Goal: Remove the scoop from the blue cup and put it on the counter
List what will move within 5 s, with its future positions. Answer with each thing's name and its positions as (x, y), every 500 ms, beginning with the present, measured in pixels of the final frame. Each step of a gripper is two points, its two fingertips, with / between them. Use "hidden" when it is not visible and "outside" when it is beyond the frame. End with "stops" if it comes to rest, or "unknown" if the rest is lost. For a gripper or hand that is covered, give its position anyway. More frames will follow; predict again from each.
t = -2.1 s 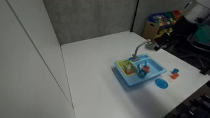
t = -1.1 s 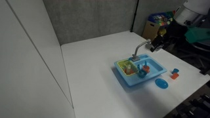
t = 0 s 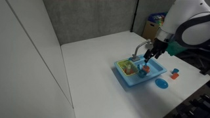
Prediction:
blue scoop: (140, 70) (140, 70) (140, 70) (140, 70) (140, 69) (141, 67) (141, 64) (142, 59) (152, 55) (161, 52) (169, 50)
gripper: (156, 58)/(146, 62) (150, 60)/(141, 64) (146, 62)/(137, 66) (143, 64)/(134, 68) (140, 65)/(135, 67) (137, 64)/(137, 64) (137, 60)/(136, 60) (138, 55)/(137, 55) (144, 48)/(144, 48) (155, 45)/(155, 45) (166, 45)/(166, 45)

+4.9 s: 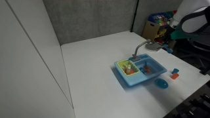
blue scoop: (168, 49) (173, 52) (175, 57) hidden hidden hidden hidden hidden hidden hidden hidden
gripper: (164, 45)/(163, 45) (171, 48)/(170, 48) (171, 52)/(170, 52) (171, 56)/(171, 56) (171, 59)/(170, 59) (172, 59)/(166, 58) (172, 54)/(161, 53) (170, 49)/(159, 49) (173, 46)/(161, 46) (179, 39)/(165, 41) (182, 32)/(169, 34)

